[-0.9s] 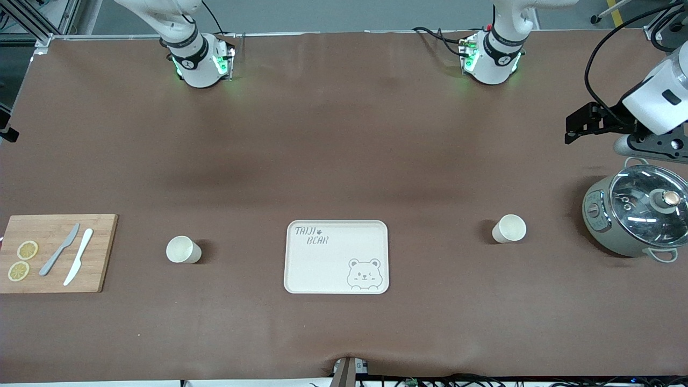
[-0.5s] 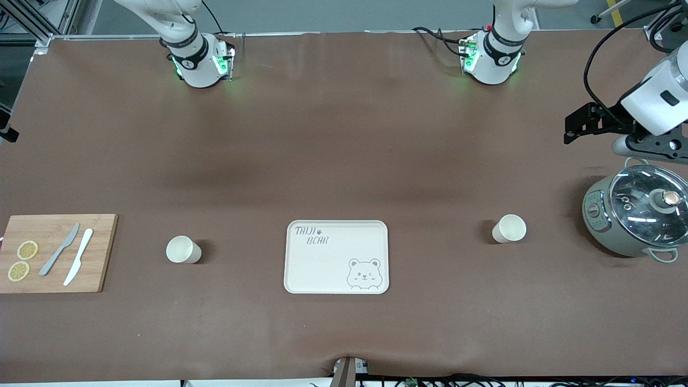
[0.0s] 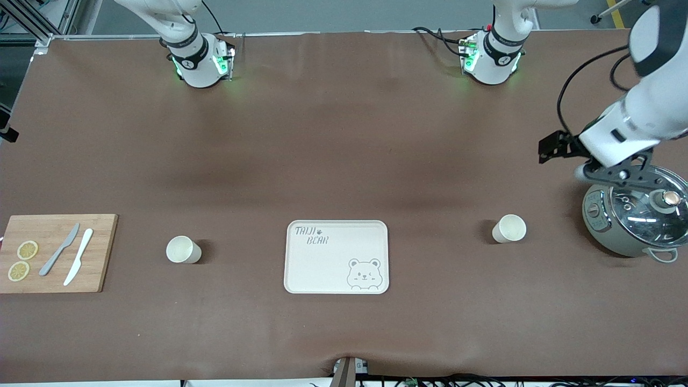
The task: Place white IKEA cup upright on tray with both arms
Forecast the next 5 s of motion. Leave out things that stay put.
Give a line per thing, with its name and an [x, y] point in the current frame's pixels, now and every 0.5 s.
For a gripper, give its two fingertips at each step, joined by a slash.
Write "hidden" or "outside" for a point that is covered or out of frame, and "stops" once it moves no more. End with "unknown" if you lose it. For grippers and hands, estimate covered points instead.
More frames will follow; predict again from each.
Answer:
white cup: [509, 229] [509, 229] [509, 229] [509, 229] [509, 229] [509, 229] [509, 229] [488, 231] [455, 233] [417, 232] hidden
robot's left gripper: [542, 161]/[584, 168] [533, 195]/[569, 202] [526, 220]/[559, 228] [517, 232]/[548, 239] [514, 234]/[545, 241] [511, 232]/[541, 239] [509, 231]/[527, 235] [515, 236]/[516, 236] [474, 240]/[476, 240] [418, 232]/[420, 232] [390, 232]/[391, 232]
robot's right gripper: outside/[15, 139] outside/[23, 154] [11, 196]/[53, 195] [62, 231]/[100, 229] [104, 251]/[137, 250] [125, 257]/[157, 254] [136, 257]/[167, 255] [145, 255]/[175, 253] [150, 253]/[179, 250] [152, 252]/[181, 250] [161, 253]/[182, 251]

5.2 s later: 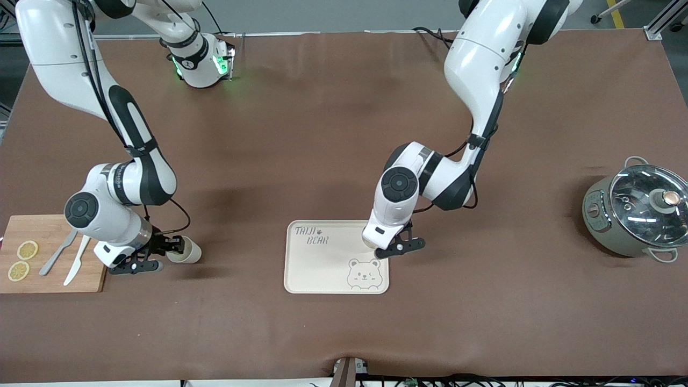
white cup: [184, 250] [183, 252] [183, 255] [230, 254] [283, 259] [293, 261] [300, 261] stops
robot's left gripper: [385, 236]/[386, 236] [375, 243]/[377, 243] [373, 246]/[380, 244] [373, 241]/[401, 233] [411, 241]/[445, 236] [488, 266]/[523, 266] [524, 271]/[562, 269] [550, 219]/[592, 219] [562, 154]/[609, 158] [552, 143]/[599, 150] [549, 143]/[595, 150]
robot's right gripper: [164, 253]/[182, 251] [173, 254]/[174, 253] [169, 257]/[170, 257] [218, 255]/[219, 255] [275, 259]/[276, 259] [285, 261]/[287, 261] [294, 260]/[295, 260] [293, 260]/[297, 261] [278, 259]/[304, 265] [236, 221]/[271, 229] [116, 158]/[159, 160]

